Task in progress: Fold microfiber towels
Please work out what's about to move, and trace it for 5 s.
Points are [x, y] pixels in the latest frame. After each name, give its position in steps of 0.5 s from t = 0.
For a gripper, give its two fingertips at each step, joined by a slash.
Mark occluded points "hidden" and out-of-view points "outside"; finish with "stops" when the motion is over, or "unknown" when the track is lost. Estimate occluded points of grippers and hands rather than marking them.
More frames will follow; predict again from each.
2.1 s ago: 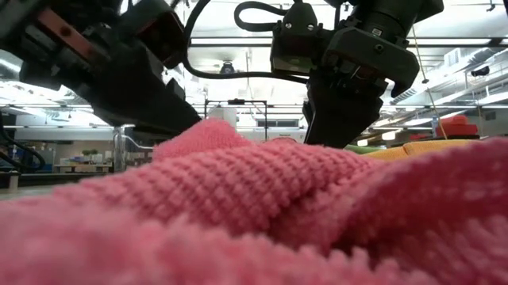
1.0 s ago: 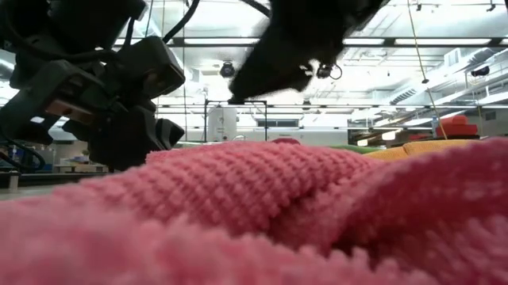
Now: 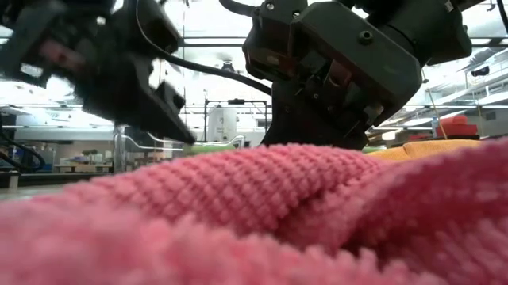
robot's left gripper: [193, 138]/[184, 134] [202, 151]/[194, 146] [198, 170]/[188, 167] [159, 182]/[142, 178] [184, 91]/[169, 81] [207, 152]/[203, 152] [199, 154]/[188, 163] [199, 174]/[192, 185] [201, 175]/[201, 175] [211, 159]/[206, 168] [212, 158]/[211, 159]
robot's right gripper: [237, 215]/[242, 214] [232, 212]/[238, 212] [200, 154]/[211, 166] [245, 149]/[251, 153] [285, 204]/[290, 199] [284, 203]/[290, 198] [282, 201]/[288, 196] stops

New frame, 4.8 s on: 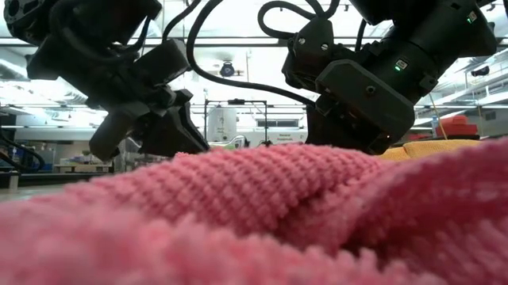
robot's left gripper: [213, 157]/[211, 161] [213, 139]/[212, 140] [198, 148]/[197, 148] [202, 148]/[202, 148] [209, 172]/[207, 172] [223, 160]/[213, 163] [222, 157]/[201, 157] [250, 166]/[241, 166] [249, 182]/[245, 183] [240, 184]/[225, 184] [245, 166]/[233, 163]

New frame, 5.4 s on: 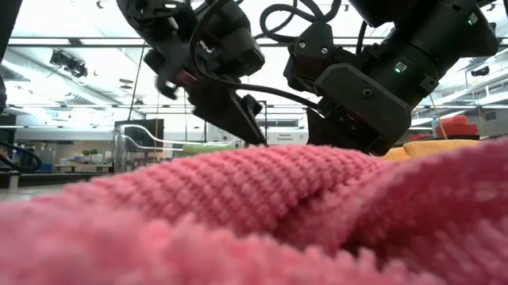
robot's left gripper: [263, 144]/[257, 142] [263, 178]/[259, 179] [262, 181]/[254, 184] [273, 173]/[271, 173] [267, 191]/[264, 195] [260, 200]/[260, 200] [271, 161]/[271, 161] [274, 158]/[274, 159] [279, 128]/[274, 131] [254, 131]/[239, 129] [264, 159]/[253, 163]

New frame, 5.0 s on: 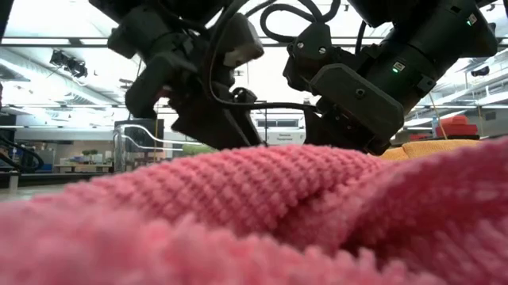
robot's left gripper: [264, 159]/[253, 163] [272, 158]/[267, 165] [277, 158]/[276, 160] [278, 155]/[276, 158] [282, 133]/[276, 144] [217, 166]/[202, 172] [211, 174]/[202, 181] [228, 157]/[217, 165] [264, 157]/[261, 163] [272, 158]/[269, 167] [274, 158]/[274, 159]

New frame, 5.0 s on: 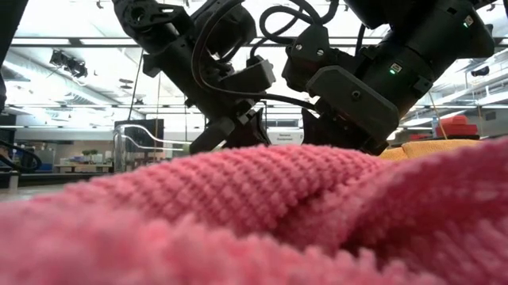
robot's left gripper: [274, 158]/[274, 159] [279, 150]/[278, 153] [271, 129]/[264, 141] [234, 138]/[219, 143] [219, 140]/[204, 144] [218, 147]/[207, 149] [204, 187]/[196, 190] [186, 193]/[178, 197] [175, 189]/[164, 193] [173, 149]/[163, 151] [166, 134]/[159, 135]
robot's right gripper: [279, 198]/[289, 195] [279, 198]/[289, 195] [280, 199]/[290, 195] [273, 192]/[283, 189] [266, 194]/[270, 186] [258, 191]/[262, 185] [257, 180]/[261, 176] [278, 138]/[273, 139] [275, 132]/[269, 132] [299, 99]/[288, 103] [273, 119]/[275, 119]

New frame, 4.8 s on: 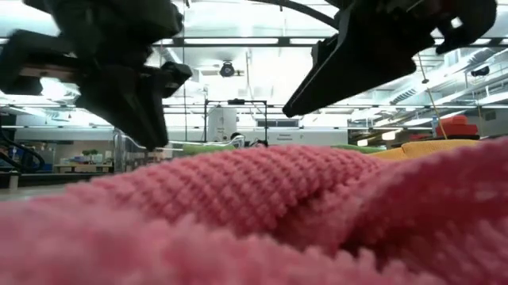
pink microfiber towel: hidden hidden hidden hidden hidden hidden hidden [245, 159] [242, 156] [236, 151] [235, 151]
robot's left gripper: [163, 144]/[154, 146] [165, 152]/[158, 153] [168, 152]/[164, 153] [171, 150]/[166, 150] [171, 150]/[166, 151] [166, 155]/[161, 155] [156, 166]/[152, 167] [157, 166]/[154, 167] [150, 171]/[148, 171] stops
robot's right gripper: [296, 109]/[287, 112] [265, 136]/[273, 135] [265, 150]/[279, 154] [272, 166]/[285, 166] [272, 165]/[277, 165] [266, 155]/[267, 154] [259, 151]/[260, 149] [262, 141]/[260, 138] [269, 133]/[266, 129] [268, 122]/[265, 118] [276, 122]/[272, 118]

